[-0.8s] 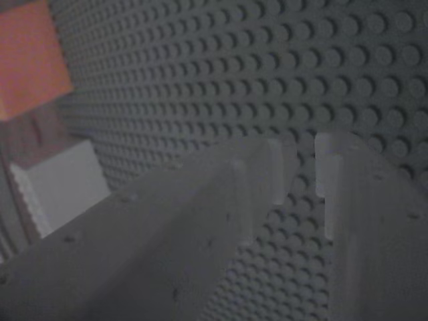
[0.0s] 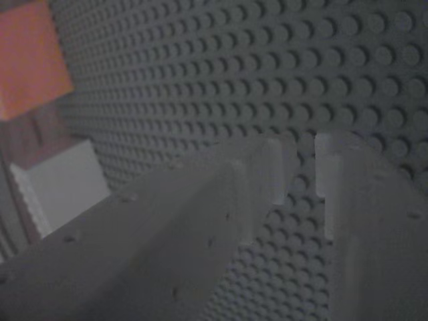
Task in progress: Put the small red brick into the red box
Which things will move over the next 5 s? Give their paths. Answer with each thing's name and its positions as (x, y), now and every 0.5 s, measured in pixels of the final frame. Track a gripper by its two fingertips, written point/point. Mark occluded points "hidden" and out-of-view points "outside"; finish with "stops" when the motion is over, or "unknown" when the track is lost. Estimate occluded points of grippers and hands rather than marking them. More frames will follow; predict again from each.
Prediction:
small red brick: hidden hidden hidden hidden hidden hidden (227, 78) (243, 118) (260, 158) (282, 170) (308, 163)
white robot gripper: (293, 155)/(318, 154) (293, 155)/(318, 154) (293, 155)/(318, 154) (293, 155)/(318, 154) (293, 155)/(318, 154) (247, 151)/(318, 154) (210, 148)/(318, 154) (209, 148)/(318, 154) (207, 148)/(318, 154) (201, 148)/(318, 154) (191, 148)/(318, 154)

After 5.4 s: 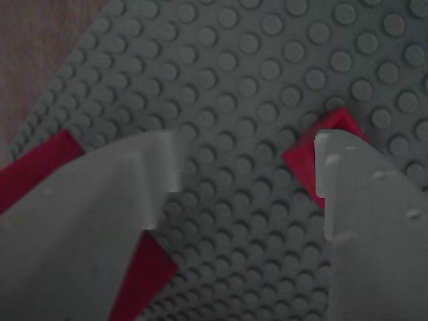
small red brick: (329, 158) (265, 136) (260, 136) (269, 142) (275, 152) (281, 162) (301, 148) (324, 127) (348, 107) hidden hidden
white robot gripper: (184, 147)/(318, 154) (168, 147)/(318, 154) (189, 148)/(318, 154) (221, 150)/(318, 154) (234, 150)/(318, 154) (247, 151)/(318, 154) (260, 152)/(318, 154) (272, 153)/(318, 154) (284, 154)/(318, 154) (290, 155)/(318, 154) (293, 155)/(318, 154)

